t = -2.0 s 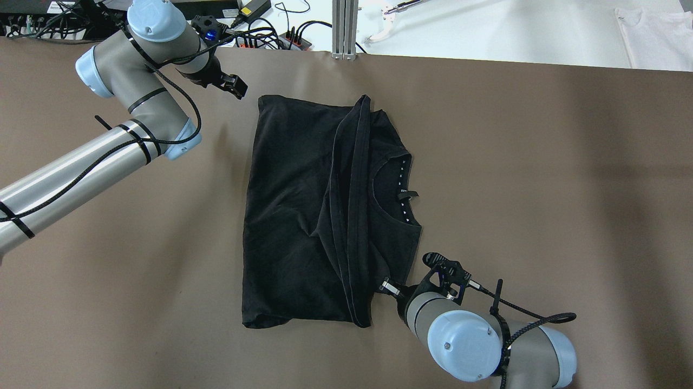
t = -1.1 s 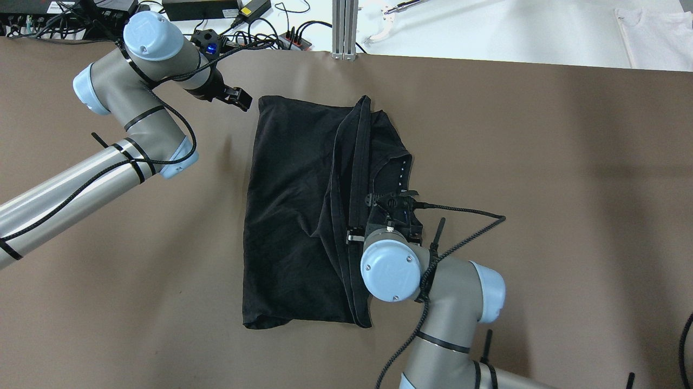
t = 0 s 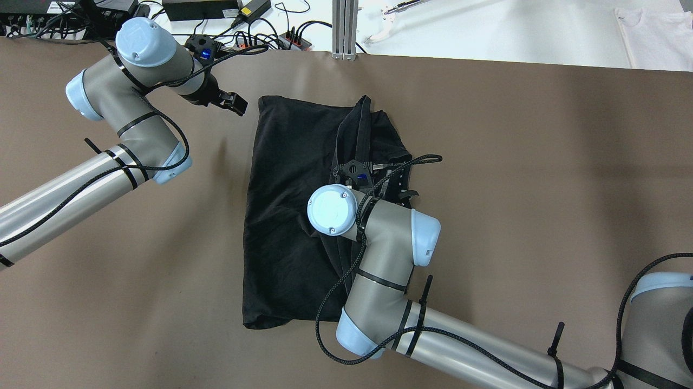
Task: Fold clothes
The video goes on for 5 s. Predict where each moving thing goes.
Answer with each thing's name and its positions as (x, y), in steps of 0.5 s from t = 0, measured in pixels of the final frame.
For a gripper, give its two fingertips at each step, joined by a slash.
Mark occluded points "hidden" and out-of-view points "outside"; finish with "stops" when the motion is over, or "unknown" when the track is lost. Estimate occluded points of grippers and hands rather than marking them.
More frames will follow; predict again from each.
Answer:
black t-shirt: (324, 212) (324, 212) (324, 212) (324, 212) (324, 212) (324, 212) (324, 212) (324, 212) (324, 212) (326, 213) (338, 222)
robot's right gripper: (361, 212)/(396, 208) (410, 209)/(446, 200) (376, 214)/(416, 210) (329, 283)/(366, 272) (342, 305)/(364, 290) (359, 302)/(370, 295) (355, 303)/(368, 293) (359, 300)/(365, 296) (366, 294)/(366, 293) (409, 301)/(410, 301) (407, 333)/(413, 332)

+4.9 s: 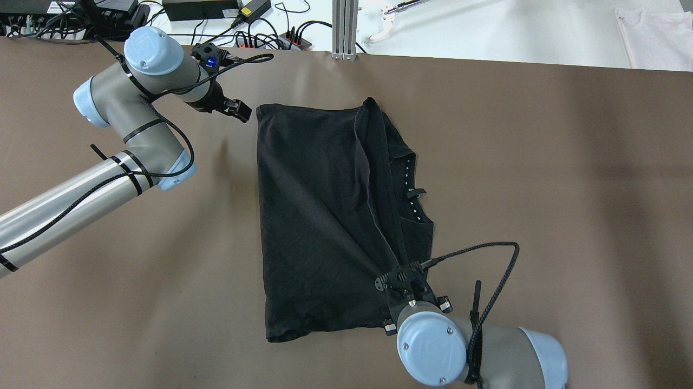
robot's left gripper: (213, 111)/(245, 120) (215, 110)/(248, 118) (223, 126)/(257, 125) (219, 207)/(254, 198) (231, 302)/(266, 288) (252, 341)/(287, 329) (267, 336)/(301, 325) (266, 330)/(299, 318) (278, 326)/(297, 319) (289, 317)/(290, 316) (278, 311)/(279, 311)
robot's right gripper: (411, 330)/(412, 329) (389, 316)/(413, 313) (378, 264)/(420, 270) (381, 246)/(422, 255) (386, 240)/(427, 250) (388, 241)/(428, 251) (387, 242)/(428, 251) (385, 242)/(425, 251) (384, 242)/(425, 251) (385, 243)/(425, 252) (403, 256)/(442, 268)

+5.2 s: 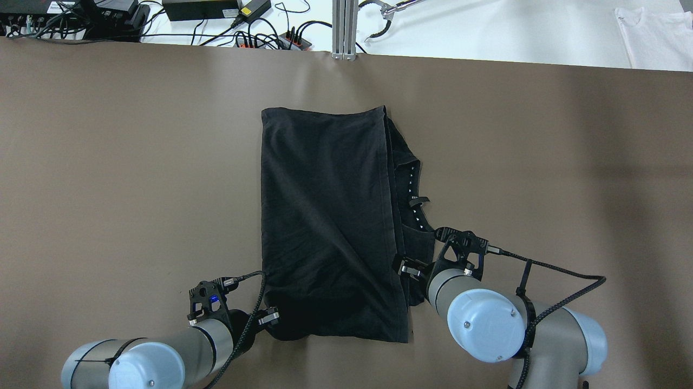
robot's right gripper: (410, 270)/(446, 285) (397, 281)/(428, 303) (385, 283)/(415, 306) (379, 277)/(409, 302) (387, 282)/(419, 304) (387, 284)/(421, 303) (388, 287)/(423, 303) (391, 289)/(427, 303) (393, 289)/(421, 302) (399, 292)/(404, 296) (387, 287)/(393, 291)

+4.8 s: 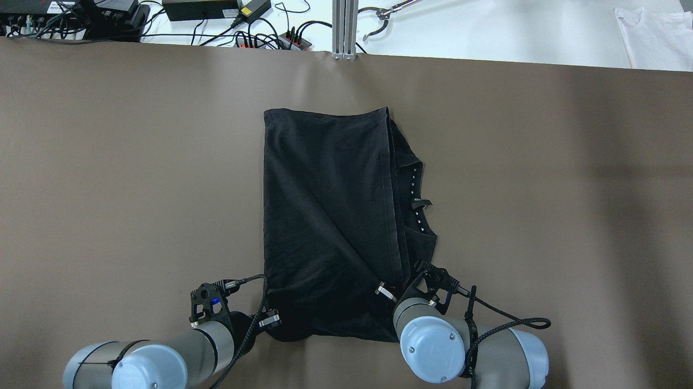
black t-shirt: (343, 226) (342, 226) (343, 247) (349, 237) (352, 226) (353, 215) (355, 204) stops
robot's left gripper: (278, 311)/(279, 311) (285, 310)/(286, 310) (278, 300)/(279, 300) (278, 216)/(279, 216) (281, 175)/(281, 175) (288, 162)/(289, 162) (265, 152)/(295, 145) (250, 154)/(287, 146) (247, 155)/(284, 147) stops
robot's right gripper: (392, 289)/(398, 293) (383, 290)/(389, 294) (391, 304)/(398, 309) (406, 234)/(412, 238) (402, 190)/(408, 194) (404, 171)/(410, 174) (383, 147)/(408, 163) (379, 176)/(408, 199) (386, 186)/(400, 202) (393, 176)/(404, 191) (386, 171)/(398, 188)

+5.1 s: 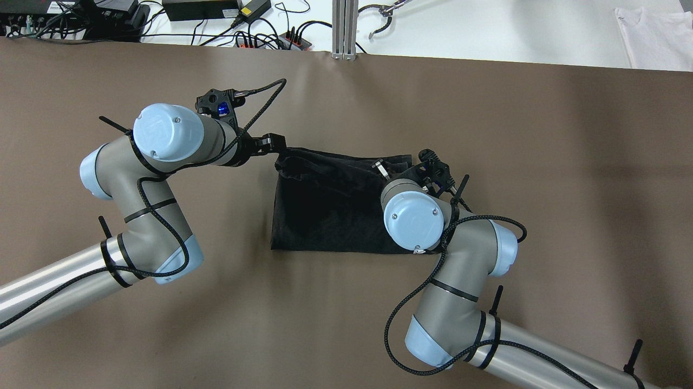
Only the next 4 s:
robot's left gripper: (243, 157)/(280, 149) (243, 156)/(279, 148) (238, 158)/(275, 150) (230, 162)/(266, 154) (223, 167)/(260, 159) (185, 176)/(223, 171) (17, 137)/(63, 148) outside outside
robot's right gripper: (386, 172)/(397, 187) (395, 172)/(395, 172) (393, 147)/(393, 147) (395, 129)/(397, 132) (381, 107)/(397, 130) (425, 151)/(460, 167) (572, 159)/(615, 147) outside outside

